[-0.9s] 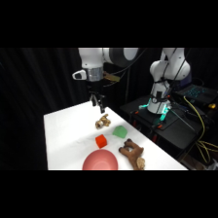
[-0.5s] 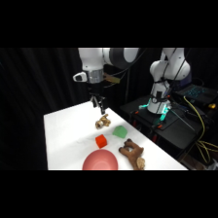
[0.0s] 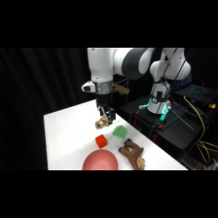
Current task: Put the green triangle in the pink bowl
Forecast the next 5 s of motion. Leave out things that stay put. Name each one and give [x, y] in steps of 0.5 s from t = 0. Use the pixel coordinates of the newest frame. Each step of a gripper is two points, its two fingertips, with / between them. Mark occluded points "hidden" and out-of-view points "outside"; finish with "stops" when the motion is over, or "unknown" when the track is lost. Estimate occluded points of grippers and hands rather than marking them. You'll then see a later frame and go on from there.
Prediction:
green triangular block: [120, 132] [120, 132] [120, 132] [120, 132] [120, 132] [120, 132] [120, 133] [119, 127] [114, 124] [109, 133] [105, 149]
gripper: [102, 115]/[110, 124] [110, 121]/[118, 130] [117, 123]/[122, 132] [122, 123]/[127, 132] [121, 124]/[125, 132] [117, 127]/[121, 135] [118, 131]/[120, 135] [118, 126]/[120, 131] [113, 119]/[116, 124] [104, 128]/[108, 134] [100, 144]/[106, 151]

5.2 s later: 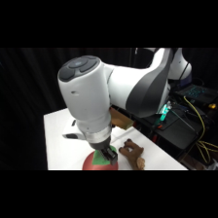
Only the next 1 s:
green triangular block: [104, 155] [99, 156] [102, 166]
gripper: [101, 150]/[107, 158] [97, 152]/[103, 159] [92, 147]/[105, 161]

